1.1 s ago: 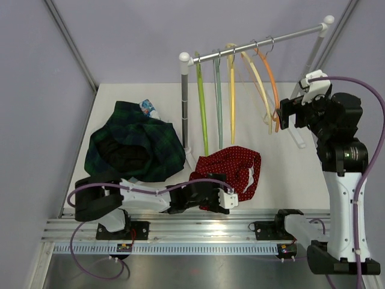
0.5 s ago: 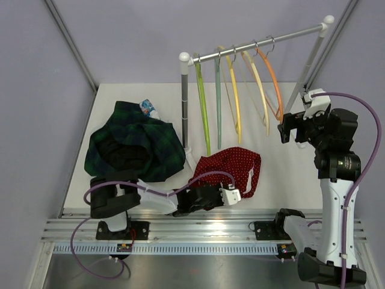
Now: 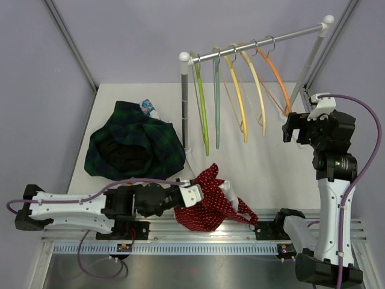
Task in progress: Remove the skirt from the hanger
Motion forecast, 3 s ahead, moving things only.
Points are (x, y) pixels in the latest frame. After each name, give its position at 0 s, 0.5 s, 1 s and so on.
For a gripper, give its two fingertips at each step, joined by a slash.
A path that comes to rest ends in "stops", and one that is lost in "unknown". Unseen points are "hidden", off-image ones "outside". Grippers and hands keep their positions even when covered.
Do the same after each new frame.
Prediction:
red polka-dot skirt: (212, 202) (148, 152) (100, 125) (120, 125) (124, 138) (126, 148) (128, 148)
robot's left gripper: (202, 185)/(203, 185) (131, 124)/(132, 124) (62, 85)/(63, 85) (112, 81)/(113, 81) (133, 125)/(134, 125) (136, 138)/(148, 133) (116, 115)/(139, 115)
robot's right gripper: (284, 127)/(309, 125) (287, 127)/(311, 127) (287, 125)/(311, 126) (287, 126)/(312, 127) (285, 130)/(309, 130) (284, 132)/(308, 131) (285, 134)/(309, 133)

